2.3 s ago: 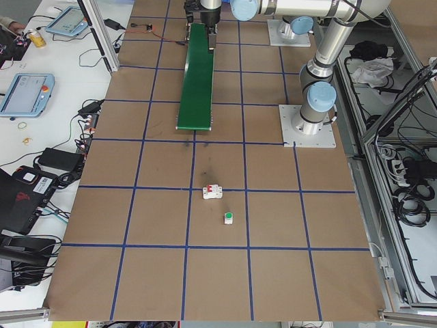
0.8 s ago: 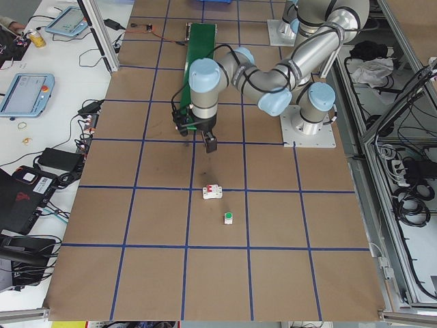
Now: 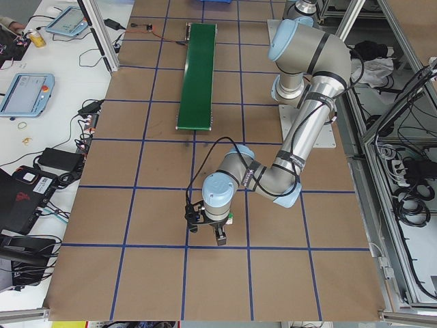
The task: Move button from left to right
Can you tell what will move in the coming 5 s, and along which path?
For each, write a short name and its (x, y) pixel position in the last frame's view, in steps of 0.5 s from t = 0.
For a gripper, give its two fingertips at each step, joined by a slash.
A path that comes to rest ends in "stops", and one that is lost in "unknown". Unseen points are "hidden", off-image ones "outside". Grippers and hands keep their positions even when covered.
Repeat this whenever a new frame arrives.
green push button with white body: (228, 218) (228, 218) (228, 220) (227, 223) (228, 219) (228, 213) (218, 184) (195, 125) (186, 98) (186, 97) (189, 101)
right gripper: (222, 245)/(220, 236) (224, 240)/(223, 232) (225, 236)/(225, 228) (227, 232)/(227, 225) (228, 226)/(227, 220) (228, 220)/(227, 213) (220, 190)/(218, 185) (199, 129)/(195, 126) (190, 101)/(183, 99) (191, 100)/(184, 98) (194, 102)/(186, 101)

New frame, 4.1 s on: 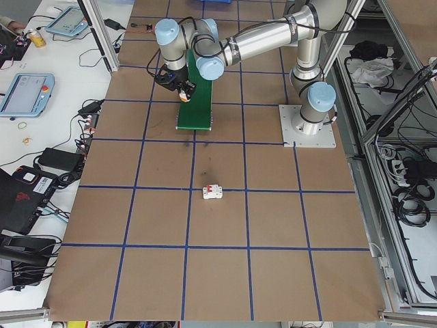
green push button with white body: (184, 95) (187, 98) (190, 102) (193, 105) hidden hidden hidden (198, 65) (199, 58) (200, 48) (200, 38)
right gripper: (189, 98)/(182, 96) (192, 100)/(184, 99) (195, 103)/(187, 102) (198, 105)/(189, 104) (200, 103)/(192, 101) (201, 101)/(194, 98) (202, 96)/(197, 91) (204, 76)/(201, 71) (208, 61)/(206, 56) (213, 49)/(212, 44) (213, 49)/(213, 43)

